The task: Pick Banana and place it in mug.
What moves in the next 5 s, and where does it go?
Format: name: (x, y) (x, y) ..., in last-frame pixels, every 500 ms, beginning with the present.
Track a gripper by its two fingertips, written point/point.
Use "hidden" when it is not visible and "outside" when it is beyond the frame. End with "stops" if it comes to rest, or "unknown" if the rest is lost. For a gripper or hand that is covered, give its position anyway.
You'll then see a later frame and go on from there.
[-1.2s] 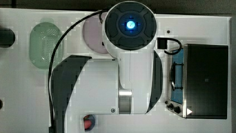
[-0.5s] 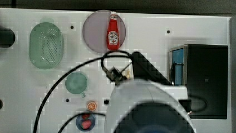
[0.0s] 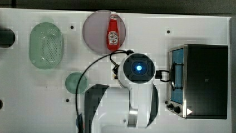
peeled yellow banana: (121, 75) hidden (121, 75) hidden hidden hidden hidden hidden hidden (69, 89) hidden
gripper: (136, 88)/(120, 75) (133, 87)/(118, 78) (131, 78)/(116, 71) (129, 84)/(116, 79) (129, 81)/(120, 77) (127, 80)/(120, 77) (128, 85)/(121, 82) (128, 71)/(118, 67) (104, 77)/(94, 72) (67, 88)/(59, 83) (70, 89)/(63, 84)

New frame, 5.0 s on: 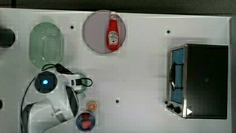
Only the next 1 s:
gripper: (72, 89)/(64, 84) (81, 90)/(69, 79) (84, 87)/(71, 73)

